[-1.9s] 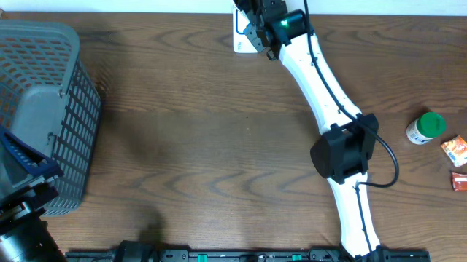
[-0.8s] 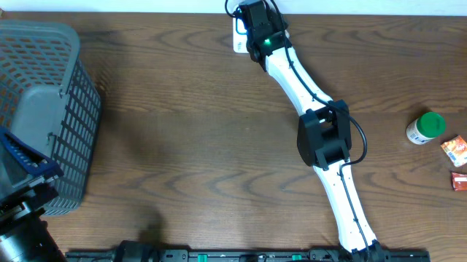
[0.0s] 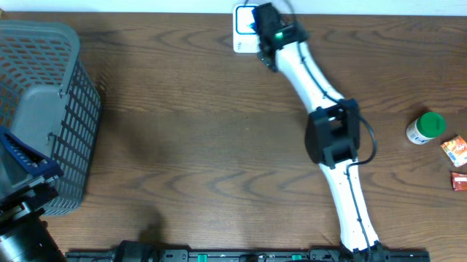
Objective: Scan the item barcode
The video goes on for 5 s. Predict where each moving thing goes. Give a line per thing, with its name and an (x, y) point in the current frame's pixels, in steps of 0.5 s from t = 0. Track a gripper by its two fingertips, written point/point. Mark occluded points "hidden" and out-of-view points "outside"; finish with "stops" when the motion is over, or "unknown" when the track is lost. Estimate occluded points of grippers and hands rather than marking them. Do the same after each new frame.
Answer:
white and blue carton: (269, 24) (274, 25) (273, 22) (273, 21) (273, 21) (278, 15) (305, 23) (397, 70) (446, 116) (445, 128) (445, 128)
right gripper: (263, 38)/(266, 11) (285, 36)/(295, 7) (268, 34)/(277, 7) (269, 37)/(275, 10) (274, 34)/(279, 11) (278, 24)/(281, 11) (303, 26)/(309, 20) (393, 67)/(402, 64) (449, 114)/(451, 105) outside (390, 93)/(452, 73)

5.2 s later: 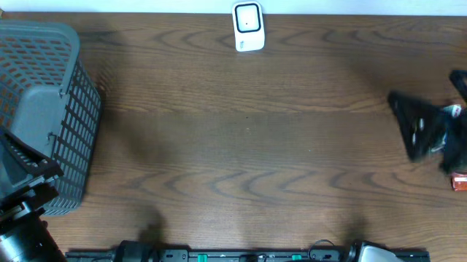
right gripper: (390, 93)/(452, 73) (398, 194)/(466, 182) (420, 175)/(466, 167) (390, 145)/(465, 127) (377, 137)/(450, 125) (364, 142)/(422, 138) (355, 139)/(400, 141) (347, 143)/(389, 147) stops

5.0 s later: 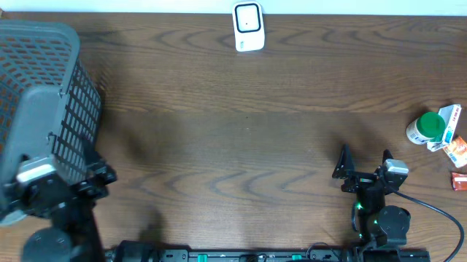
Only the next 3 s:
left gripper: (24, 155)/(82, 136) (85, 149)/(128, 136) (93, 154)/(133, 140) (99, 156)/(136, 143) (102, 154)/(140, 143) stops

